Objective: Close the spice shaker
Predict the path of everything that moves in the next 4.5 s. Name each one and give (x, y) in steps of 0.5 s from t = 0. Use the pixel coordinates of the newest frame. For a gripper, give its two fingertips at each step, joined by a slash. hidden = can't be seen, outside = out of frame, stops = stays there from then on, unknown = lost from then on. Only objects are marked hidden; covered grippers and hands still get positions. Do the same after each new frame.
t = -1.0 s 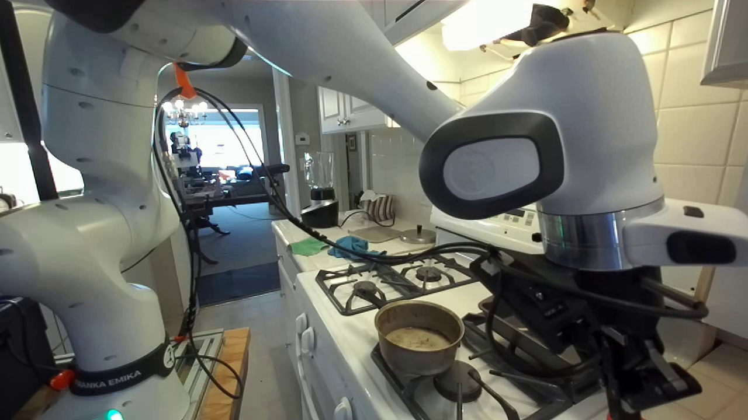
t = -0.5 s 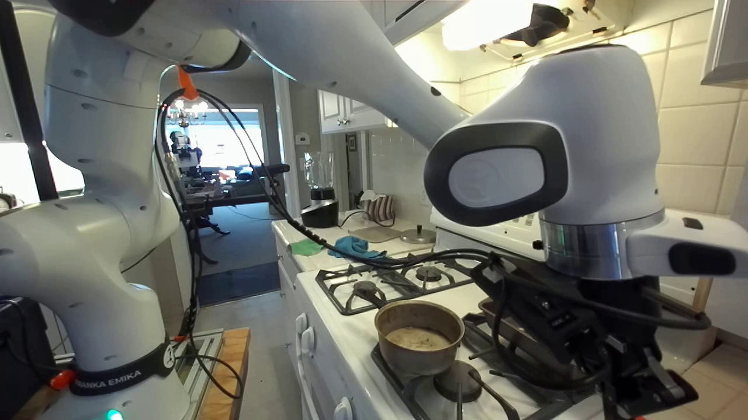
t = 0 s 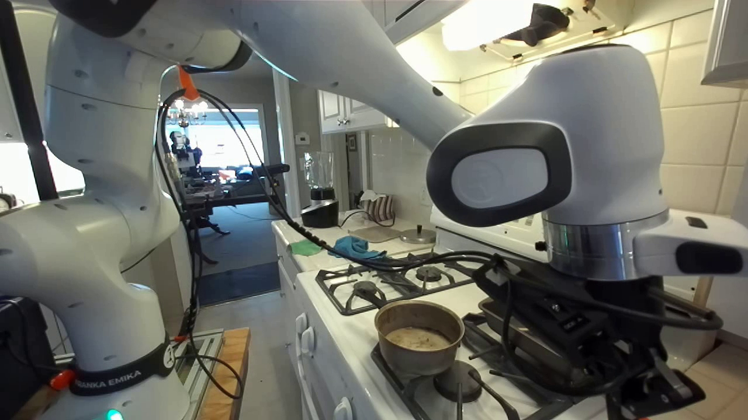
gripper: outside outside outside outside outside (630, 419)/(629, 419) (637, 399)/(633, 396) (643, 379)/(599, 353) (610, 346)/(545, 308) (540, 306)/(498, 276)

